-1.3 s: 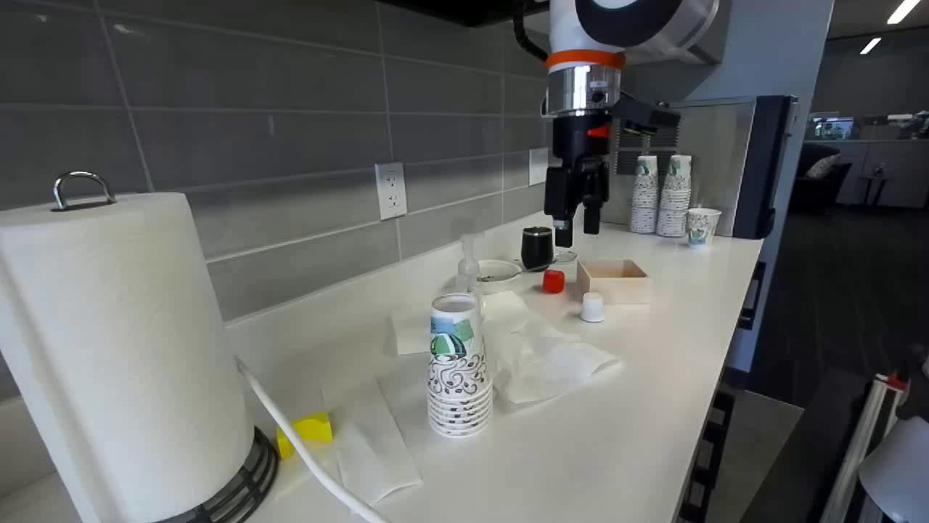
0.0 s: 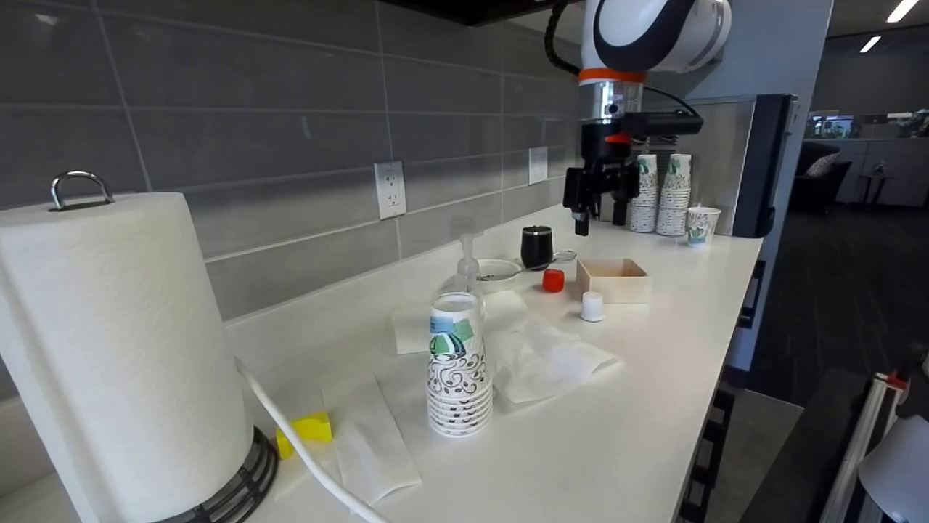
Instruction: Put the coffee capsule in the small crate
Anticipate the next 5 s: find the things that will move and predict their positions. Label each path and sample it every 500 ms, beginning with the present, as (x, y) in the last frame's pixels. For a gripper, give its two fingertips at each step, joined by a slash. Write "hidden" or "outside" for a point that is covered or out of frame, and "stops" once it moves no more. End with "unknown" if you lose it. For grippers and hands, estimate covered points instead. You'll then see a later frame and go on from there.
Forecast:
white coffee capsule: (592, 307) (592, 307) (592, 307) (592, 307) (592, 307) (591, 308) (589, 301) (600, 270) (629, 247) (622, 247) (605, 251)
gripper: (617, 226)/(583, 235) (626, 245)/(588, 252) (623, 272)/(584, 279) (617, 289)/(579, 296) (606, 299)/(574, 304) (594, 305)/(578, 308) (592, 303)/(577, 305) (603, 269)/(587, 270) (635, 247)/(618, 246) (629, 247)/(613, 245) (610, 250)/(595, 248)

